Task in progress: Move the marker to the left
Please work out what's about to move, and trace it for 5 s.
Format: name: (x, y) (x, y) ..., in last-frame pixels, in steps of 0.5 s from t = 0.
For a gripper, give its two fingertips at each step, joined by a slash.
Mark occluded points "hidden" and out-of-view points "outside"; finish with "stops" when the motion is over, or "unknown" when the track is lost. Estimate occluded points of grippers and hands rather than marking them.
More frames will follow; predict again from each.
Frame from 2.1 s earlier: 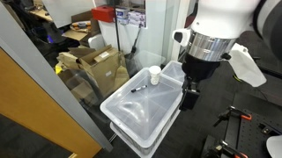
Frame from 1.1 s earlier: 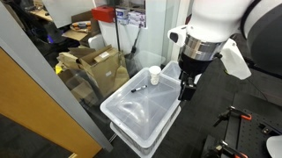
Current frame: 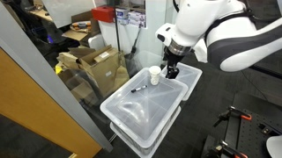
gripper: (164, 61)/(167, 76) (159, 59)/(163, 73) (153, 62)/(159, 75) (152, 63)/(157, 75) (151, 68)/(156, 79) (147, 71)/(152, 82) (142, 71)/(147, 81) (139, 73)/(144, 83) (139, 78)/(144, 87) (139, 79)/(144, 89) (140, 82)/(144, 90)

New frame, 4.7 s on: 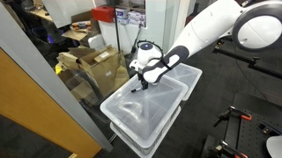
gripper: (140, 80)/(144, 89) (141, 82)/(144, 91) (140, 83)/(145, 91) (140, 84)/(144, 92) (139, 85)/(144, 92) (138, 85)/(143, 92) (138, 85)/(143, 92) (139, 88)/(142, 91) (140, 89)/(141, 90) (137, 87)/(138, 89) (134, 85)/(134, 87)

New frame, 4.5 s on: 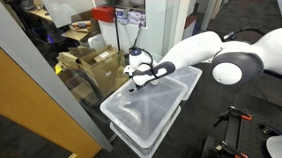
black and white marker: (137, 89) (136, 88) (134, 86) (135, 87) (137, 90) (138, 93) (140, 96) (137, 99) (133, 101) (130, 101) (130, 103)
gripper: (137, 88)/(138, 89) (134, 85)/(135, 87) (133, 85)/(134, 87) (135, 86)/(136, 88) (138, 89)/(138, 91) (141, 93)/(142, 95) (141, 96)/(142, 98) (138, 98)/(138, 100) (132, 100)/(132, 102) (130, 100)/(130, 103) (130, 102)/(129, 105)

